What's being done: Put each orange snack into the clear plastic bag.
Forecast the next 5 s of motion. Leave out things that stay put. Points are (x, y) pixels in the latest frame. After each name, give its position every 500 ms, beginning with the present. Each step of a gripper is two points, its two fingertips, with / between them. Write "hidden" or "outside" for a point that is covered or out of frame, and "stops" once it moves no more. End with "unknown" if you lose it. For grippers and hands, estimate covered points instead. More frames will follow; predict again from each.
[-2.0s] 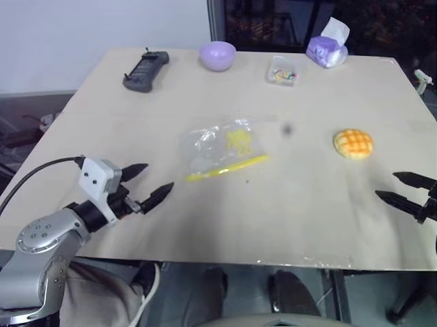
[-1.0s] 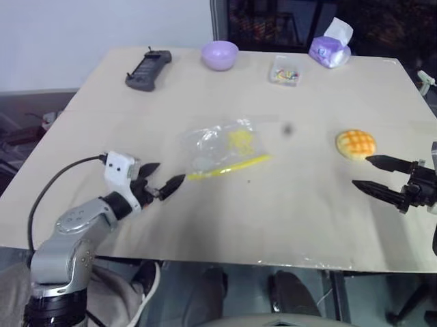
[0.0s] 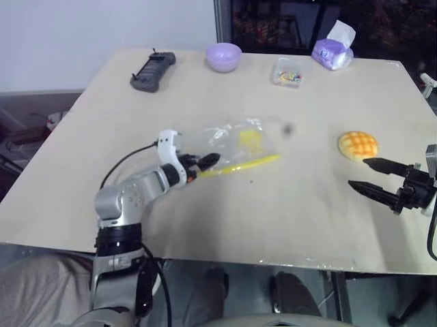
clear plastic bag with yellow zipper: (233, 147) (244, 144) (258, 138) (258, 137) (254, 137) (246, 138) (236, 139) (230, 135) stops
round orange bun: (358, 146) (358, 146) (355, 145) (355, 145) (355, 145) (352, 143) (349, 141) stops
left gripper: (202, 158)/(221, 155) (220, 148)/(223, 147) (236, 138)/(238, 136) (237, 136)/(238, 134) (235, 137)/(237, 136) (233, 140)/(237, 144) (230, 143)/(237, 154) (221, 147)/(230, 162) (223, 147)/(232, 162) (223, 147)/(232, 161) (225, 151)/(230, 158)
right gripper: (363, 160)/(348, 181) (361, 157)/(346, 179) (353, 157)/(338, 178) (306, 155)/(291, 179) (290, 142)/(280, 160) (282, 138)/(276, 151) (275, 137)/(272, 145) (270, 130)/(268, 134) (266, 128)/(264, 131) (263, 131)/(261, 134) (263, 131)/(261, 134)

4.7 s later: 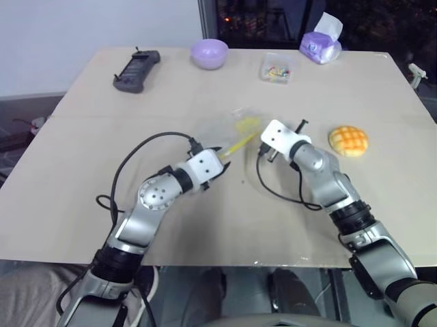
clear plastic bag with yellow zipper: (229, 133) (231, 133) (241, 134) (243, 134) (246, 134) (247, 136) (247, 137) (251, 133) stops
round orange bun: (348, 141) (348, 141) (350, 141) (350, 141) (349, 141) (350, 141) (350, 142) (348, 141) (349, 141) (327, 145) (297, 150)
left gripper: (222, 147)/(231, 161) (227, 153)/(229, 156) (228, 152)/(231, 155) (231, 151)/(233, 154) (233, 151)/(235, 154) (236, 150)/(238, 153) (239, 149)/(240, 153) stops
right gripper: (262, 131)/(259, 134) (264, 131)/(262, 134) (279, 130)/(275, 143) (257, 138)/(254, 140) (252, 141)/(249, 143) (258, 134)/(250, 149) (264, 126)/(252, 154) (315, 121)/(298, 143) (343, 144)/(339, 138) (323, 143)/(321, 142) (297, 144)/(294, 146)

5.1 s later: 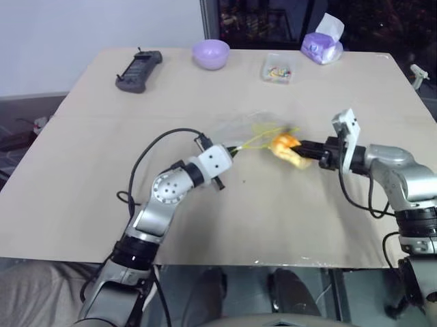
clear plastic bag with yellow zipper: (253, 132) (253, 132) (253, 132) (251, 131) (252, 133) (253, 136) (250, 137) (250, 136) (259, 125) (269, 113) (266, 110)
round orange bun: (291, 151) (278, 141) (267, 135) (254, 132) (253, 136) (251, 140) (250, 141) (249, 140) (255, 133) (263, 125) (258, 120)
left gripper: (237, 146)/(238, 150) (241, 147)/(243, 151) (246, 148)/(248, 152) (250, 149)/(251, 153) (250, 150)/(251, 153) (249, 151)/(251, 154) (249, 151)/(251, 155) (247, 150)/(248, 153) (245, 121)/(246, 124) (242, 85)/(244, 89) (244, 88)/(245, 92)
right gripper: (292, 144)/(289, 147) (280, 138)/(276, 139) (266, 134)/(262, 132) (260, 129)/(253, 128) (275, 119)/(265, 134) (290, 110)/(277, 139) (275, 129)/(274, 134) (278, 126)/(278, 130) (300, 102)/(299, 107) (327, 74)/(325, 79) (309, 79)/(306, 88)

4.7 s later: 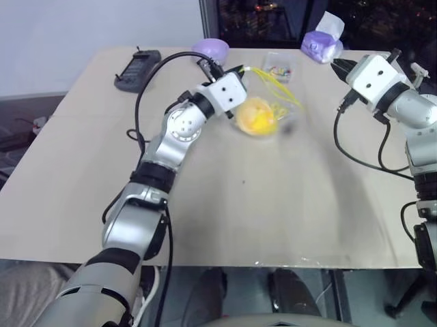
clear plastic bag with yellow zipper: (266, 103) (266, 115) (265, 125) (264, 127) (258, 131) (257, 131) (255, 129) stops
round orange bun: (256, 117) (260, 123) (262, 128) (262, 130) (261, 134) (260, 134) (260, 133) stops
left gripper: (242, 65)/(244, 69) (244, 102)/(246, 106) (246, 131)/(247, 135) (242, 129)/(243, 133) (242, 131)/(243, 134) (242, 130)/(243, 133) (242, 126)/(244, 129) (244, 123)/(245, 126) stops
right gripper: (333, 59)/(330, 63) (293, 92)/(290, 105) (257, 115)/(252, 143) (245, 121)/(247, 146) (241, 128)/(242, 139) (241, 128)/(241, 136) (240, 125)/(241, 132) (242, 122)/(243, 129) (241, 120)/(242, 132) (240, 118)/(240, 136) (239, 119)/(240, 135)

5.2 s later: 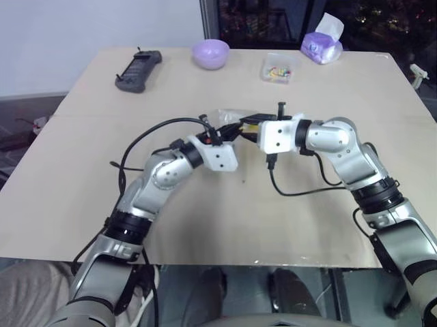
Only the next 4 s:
clear plastic bag with yellow zipper: (256, 127) (256, 127) (256, 127) (256, 127) (254, 123) (252, 120) (254, 118) (261, 116) (269, 114)
round orange bun: (261, 130) (261, 130) (261, 130) (261, 130) (258, 127) (256, 124) (256, 122) (265, 119) (274, 117)
left gripper: (242, 123)/(244, 127) (242, 123)/(243, 127) (242, 123)/(243, 127) (242, 123)/(244, 127) (234, 113)/(235, 118) (225, 104)/(226, 109) (222, 99)/(223, 104) (228, 100)/(229, 105) (234, 100)/(236, 105)
right gripper: (239, 120)/(240, 134) (242, 119)/(242, 133) (242, 121)/(242, 131) (242, 123)/(242, 129) (257, 120)/(257, 125) (272, 116)/(272, 121) (285, 113)/(284, 118) (298, 112)/(296, 117) (310, 111)/(308, 117)

